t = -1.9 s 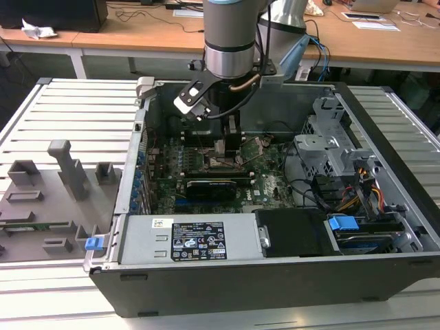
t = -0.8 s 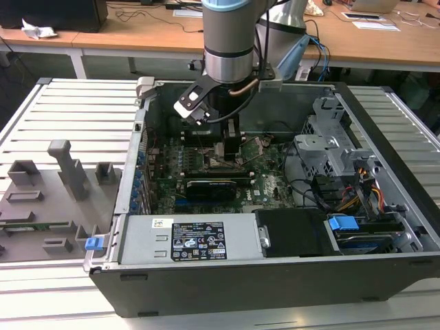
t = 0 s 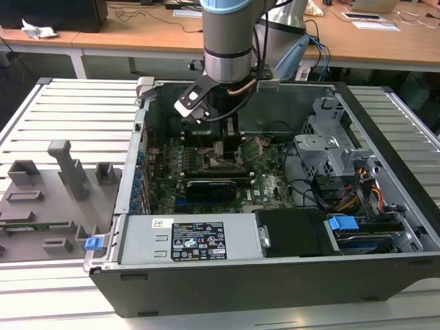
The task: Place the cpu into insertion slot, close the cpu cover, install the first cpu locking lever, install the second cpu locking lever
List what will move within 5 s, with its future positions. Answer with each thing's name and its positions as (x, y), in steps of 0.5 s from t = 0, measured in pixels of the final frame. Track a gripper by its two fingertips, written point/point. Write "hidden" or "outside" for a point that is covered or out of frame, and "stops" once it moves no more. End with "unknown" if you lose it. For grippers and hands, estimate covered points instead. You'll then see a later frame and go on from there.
square silver CPU: (224, 149) (223, 151) (222, 153) (221, 155) stops
gripper: (229, 159)/(227, 144) (228, 161)/(225, 146) (225, 163)/(223, 149) (224, 164)/(222, 150) (224, 166)/(222, 152) (224, 167)/(222, 153) (224, 168)/(222, 154) (224, 169)/(222, 153) (224, 169)/(222, 152) (223, 168)/(222, 152) (224, 165)/(222, 148)

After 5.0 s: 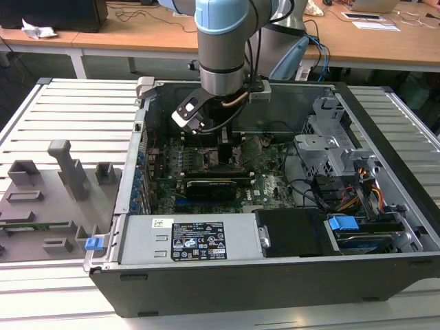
gripper: (224, 165)/(222, 148) (223, 162)/(222, 152) (223, 157)/(223, 157) (223, 156)/(223, 156) (223, 156)/(223, 155) (223, 155)/(223, 155) (223, 155)/(223, 155) (223, 154)/(223, 154) (223, 153)/(223, 153) (224, 150)/(224, 150) (224, 146)/(224, 146)

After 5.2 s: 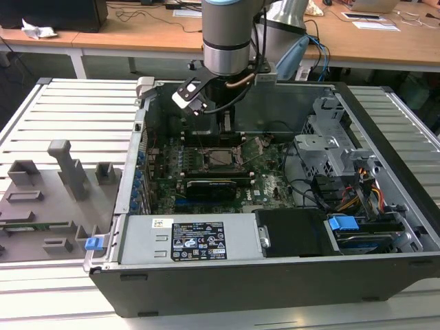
gripper: (224, 145)/(224, 145) (224, 144)/(224, 144) (227, 143)/(227, 143) (229, 141)/(228, 141) (235, 141)/(235, 141) (235, 139)/(235, 139) (240, 139)/(240, 139) (246, 139)/(246, 139) (247, 139)/(247, 139) (247, 140)/(247, 140) (251, 141)/(251, 141)

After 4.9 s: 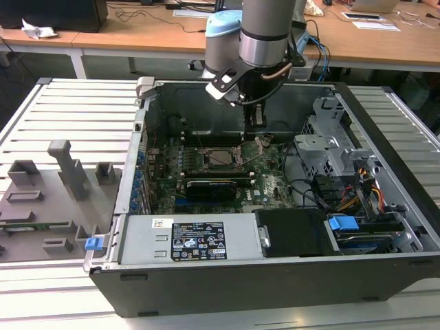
gripper: (250, 141)/(250, 140) (256, 142)/(256, 141) (260, 143)/(260, 143) (268, 143)/(268, 143) (271, 145)/(271, 145) (270, 147)/(270, 147) (268, 147)/(268, 147) (266, 147)/(266, 147) (265, 147)/(265, 147) (262, 146)/(262, 146) (257, 146)/(257, 146)

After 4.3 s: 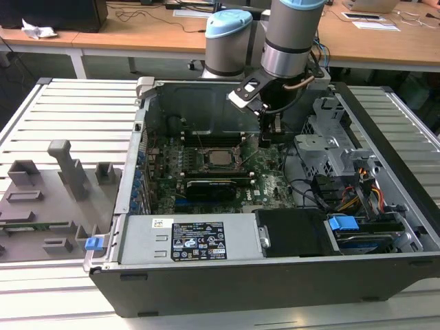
metal CPU socket cover: (247, 149) (244, 149) (241, 148) (239, 148) (235, 147) (228, 150) (221, 157) stops
gripper: (264, 147)/(263, 146) (260, 146)/(260, 146) (254, 146)/(254, 146) (251, 146)/(251, 146) (246, 147)/(246, 147) (240, 148)/(240, 148) (236, 149)/(236, 149) (227, 148)/(227, 148) (226, 148)/(225, 148) stops

